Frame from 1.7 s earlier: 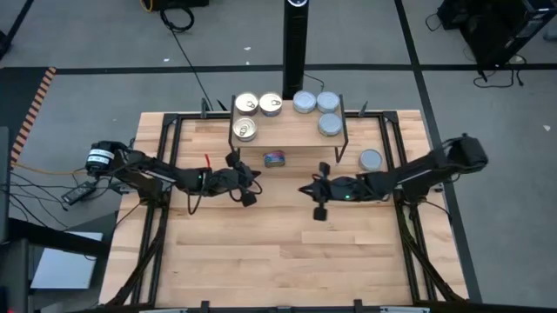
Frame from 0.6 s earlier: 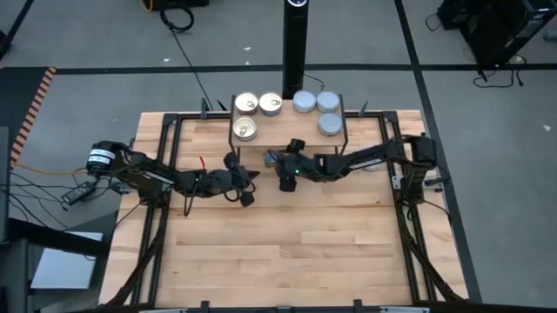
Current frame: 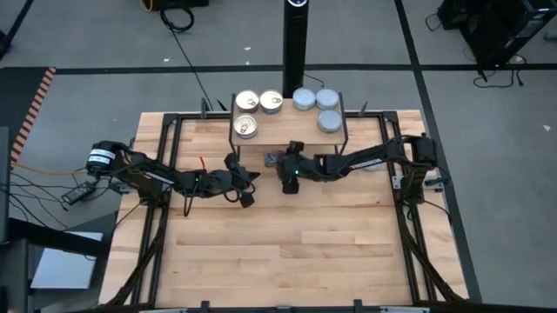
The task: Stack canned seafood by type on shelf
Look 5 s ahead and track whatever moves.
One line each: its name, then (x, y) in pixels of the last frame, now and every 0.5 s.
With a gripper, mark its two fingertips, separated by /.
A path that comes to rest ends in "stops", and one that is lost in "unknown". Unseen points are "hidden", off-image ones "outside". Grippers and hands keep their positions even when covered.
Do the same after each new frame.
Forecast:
robot's left gripper: (260, 174)/(261, 175) (260, 163)/(260, 163) (264, 160)/(265, 160) (273, 174)/(273, 175) (274, 173)/(277, 176) (270, 167)/(281, 179) (264, 160)/(277, 170) (268, 158)/(281, 168) (271, 161)/(279, 168) (277, 165)/(283, 173) (276, 163)/(280, 173)
robot's right gripper: (277, 173)/(280, 156) (295, 179)/(295, 178) (299, 178)/(299, 178) (297, 180)/(298, 180) (294, 183)/(294, 181) (294, 187)/(294, 185) (295, 188)/(295, 186) (295, 188)/(295, 186) (295, 188)/(295, 187) (299, 190)/(299, 188) (305, 182)/(306, 179)

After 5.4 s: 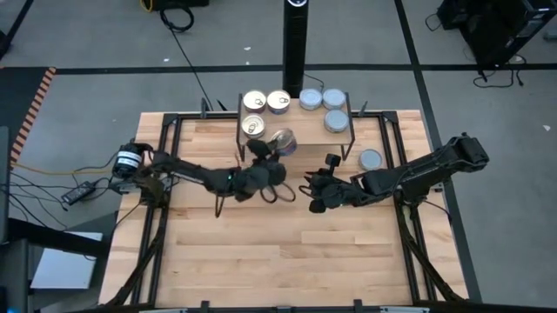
pull-tab seafood can: (284, 143) (285, 130) (286, 133) (285, 132) (284, 132) stops
robot's left gripper: (276, 140)/(279, 148) (278, 126)/(279, 135) (281, 128)/(280, 138) (277, 129)/(276, 140) (277, 127)/(276, 139) (277, 128)/(276, 140) (278, 127)/(277, 140) (280, 128)/(279, 141) (280, 134)/(279, 146) (275, 142)/(277, 151) (274, 154)/(275, 156)
robot's right gripper: (305, 177)/(306, 173) (305, 177)/(307, 173) (306, 179)/(307, 175) (306, 179)/(307, 175) (306, 179)/(307, 175) (299, 165)/(300, 165) (299, 148)/(299, 148) (286, 144)/(286, 144) (288, 140)/(288, 140) (296, 137)/(296, 137) (297, 135)/(297, 135)

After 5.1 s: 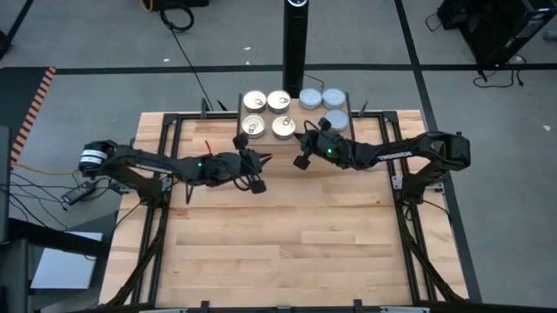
robot's left gripper: (272, 155)/(272, 156) (272, 160)/(272, 161) (277, 165)/(277, 166) (275, 172)/(275, 174) (276, 173)/(276, 174) (276, 172)/(277, 173) (275, 166)/(275, 168) stops
robot's right gripper: (295, 135)/(295, 134) (291, 132)/(291, 132) (291, 139)/(291, 139) (323, 172)/(324, 171) (352, 174)/(354, 172) (357, 173)/(362, 167) (357, 172)/(362, 165) (360, 171)/(363, 166) (363, 178)/(367, 173) (361, 192)/(365, 188) (361, 196)/(365, 192)

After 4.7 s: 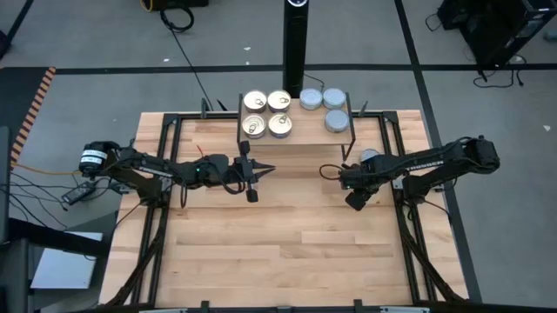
robot's right gripper: (362, 194)/(366, 190) (360, 197)/(363, 193) (359, 198)/(363, 194) (357, 200)/(360, 196) (350, 204)/(353, 200) (343, 204)/(346, 200) (343, 203)/(346, 198) (343, 202)/(346, 198) (343, 202)/(346, 197) (343, 204)/(346, 200) (358, 196)/(360, 192)

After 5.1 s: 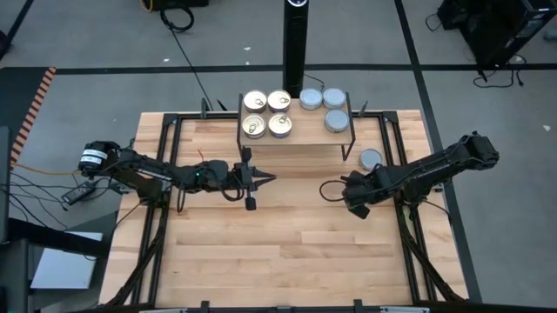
robot's right gripper: (363, 193)/(364, 191) (365, 179)/(366, 177) (367, 172)/(369, 168) (367, 171)/(369, 167) (367, 172)/(369, 168) (376, 179)/(378, 176) (375, 180)/(377, 177) (374, 180)/(376, 177) (373, 184)/(376, 181) stops

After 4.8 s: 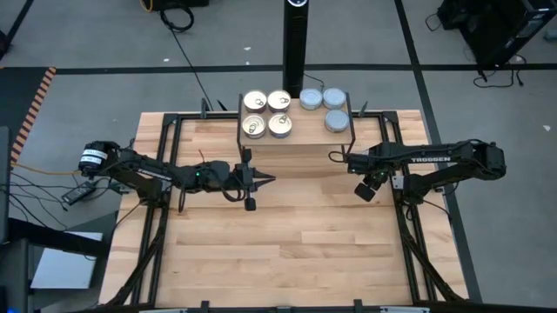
robot's right gripper: (372, 185)/(374, 182) (370, 184)/(372, 181) (368, 183)/(371, 179) (366, 180)/(371, 175) (364, 175)/(368, 170) (368, 174)/(373, 168) (371, 173)/(375, 168) (366, 172)/(370, 167) (362, 174)/(366, 169) (356, 186)/(359, 182) (351, 193)/(354, 186)

